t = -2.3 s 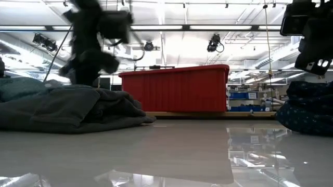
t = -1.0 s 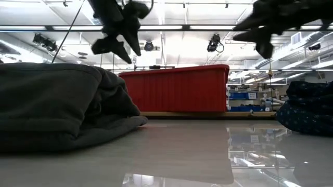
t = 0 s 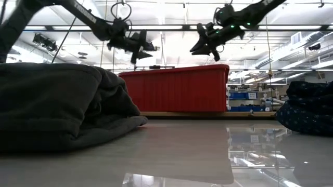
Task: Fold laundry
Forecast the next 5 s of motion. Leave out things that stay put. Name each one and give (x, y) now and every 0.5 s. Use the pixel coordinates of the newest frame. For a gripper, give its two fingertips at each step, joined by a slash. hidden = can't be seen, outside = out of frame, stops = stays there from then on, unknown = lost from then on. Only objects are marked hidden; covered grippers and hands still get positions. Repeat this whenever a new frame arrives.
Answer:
navy blue shorts: hidden hidden hidden hidden hidden hidden (163, 60) (181, 41) (210, 76) (220, 110) (220, 110)
robot's left gripper: (154, 57)/(157, 51) (153, 75)/(156, 71) (149, 84)/(153, 78) (154, 87)/(158, 84) (138, 91)/(145, 88) (136, 104)/(140, 103) (160, 47)/(161, 47) (177, 14)/(177, 13) (203, 42)/(205, 37) (167, 89)/(176, 76) (159, 74)/(154, 61)
robot's right gripper: (189, 51)/(191, 53) (190, 72)/(192, 73) (193, 73)/(195, 73) (199, 87)/(201, 88) (200, 90)/(203, 91) (201, 89)/(203, 90) (202, 63)/(203, 64) (215, 28)/(215, 28) (228, 34)/(228, 35) (237, 60)/(237, 63) (214, 45)/(213, 52)

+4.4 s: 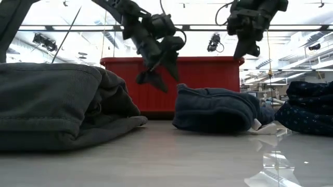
navy blue shorts: (220, 110) (220, 110) (220, 110) (220, 111) (223, 110) (226, 109) (225, 81) (225, 61) (211, 70) (186, 86) (172, 106)
robot's left gripper: (169, 91)/(180, 80) (161, 73)/(158, 60) (147, 90)/(133, 76) (139, 86)/(126, 71) (146, 81)/(137, 69) (148, 83)/(141, 75) (172, 64)/(162, 54) (192, 12)/(185, 7) outside (186, 13)/(186, 13) (160, 82)/(160, 82)
robot's right gripper: (234, 57)/(234, 58) (216, 43)/(215, 49) (227, 76)/(225, 83) (206, 82)/(210, 84) (203, 89)/(206, 92) (220, 125)/(222, 125) (234, 11)/(234, 12) outside outside (220, 23)/(225, 29) (223, 70)/(229, 76)

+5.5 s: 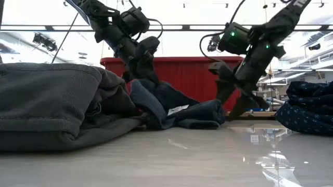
navy blue shorts: (172, 108) (170, 109) (180, 111) (182, 111) (186, 109) (200, 93) (199, 63) (200, 53) (203, 71) (206, 91) (204, 118)
robot's left gripper: (156, 87)/(159, 84) (149, 92)/(155, 87) (142, 98)/(148, 93) (156, 120)/(166, 113) (163, 127)/(164, 127) (169, 58)/(169, 58) outside outside outside (163, 40)/(163, 39) (154, 103)/(156, 103)
robot's right gripper: (214, 110)/(228, 120) (201, 121)/(205, 125) (219, 102)/(220, 102) (224, 104)/(225, 105) (223, 103)/(224, 104) (223, 56)/(224, 57) outside outside (243, 16)/(243, 17) (239, 50)/(240, 51) (222, 91)/(227, 93)

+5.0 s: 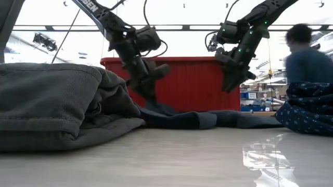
navy blue shorts: (204, 118) (204, 118) (204, 118) (204, 118) (205, 119) (207, 121) (208, 121) (208, 122) (205, 103) (210, 104) (212, 114)
robot's left gripper: (154, 103)/(156, 103) (149, 86)/(154, 84) (149, 75)/(147, 75) (146, 99)/(144, 99) (141, 100)/(139, 99) (135, 99)/(130, 98) (155, 107)/(145, 109) (146, 127)/(143, 128) (120, 85)/(120, 85) (174, 81)/(174, 81) (169, 99)/(168, 99)
robot's right gripper: (222, 91)/(227, 93) (217, 81)/(222, 83) (204, 73)/(206, 76) (167, 85)/(171, 90) (166, 128)/(171, 128) (212, 70)/(216, 77) (190, 102)/(200, 108) (195, 130)/(205, 133) (219, 41)/(219, 41) (247, 80)/(247, 80) (259, 100)/(267, 101)

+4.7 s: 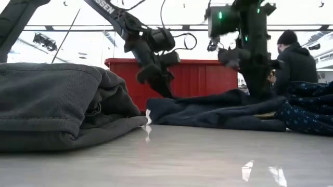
navy blue shorts: (213, 112) (211, 115) (211, 115) (202, 117) (193, 117) (190, 117) (206, 119) (214, 115) (201, 101) (189, 87) (184, 85)
robot's left gripper: (174, 101)/(173, 101) (170, 81)/(170, 80) (174, 93)/(173, 90) (154, 112)/(155, 109) (156, 91)/(159, 88) (150, 86)/(155, 83) (140, 98)/(147, 93) (153, 112)/(172, 97) (174, 122)/(189, 107) (184, 94)/(184, 93) (178, 18)/(178, 17)
robot's right gripper: (254, 97)/(255, 97) (231, 87)/(241, 91) (223, 107)/(223, 107) (232, 93)/(232, 93) (245, 108)/(246, 109) (217, 117)/(217, 118) (215, 93)/(216, 95) (208, 84)/(214, 95) (195, 109)/(205, 124) (195, 99)/(195, 99) (198, 36)/(198, 36)

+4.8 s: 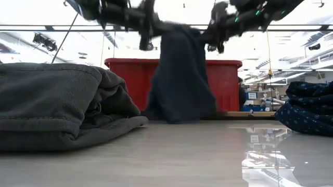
navy blue shorts: (181, 79) (189, 94) (197, 108) (194, 110) (191, 112) (187, 112) (180, 107) (146, 56) (70, 32) (33, 51) (35, 54)
robot's left gripper: (176, 33)/(176, 33) (179, 68)/(180, 67) (175, 98)/(176, 97) (163, 90)/(168, 82) (146, 105)/(160, 93) (149, 129)/(168, 118) (167, 121)/(167, 120) (144, 50)/(144, 50) (52, 39)/(52, 39) (1, 66)/outside (33, 43)/(33, 35)
robot's right gripper: (192, 45)/(192, 46) (216, 74)/(216, 75) (217, 108)/(219, 110) (208, 86)/(219, 98) (210, 101)/(226, 115) (199, 112)/(215, 126) (187, 119)/(189, 121) (155, 56)/(155, 58) (75, 28)/(76, 31) (43, 42)/(53, 66) (118, 45)/(132, 62)

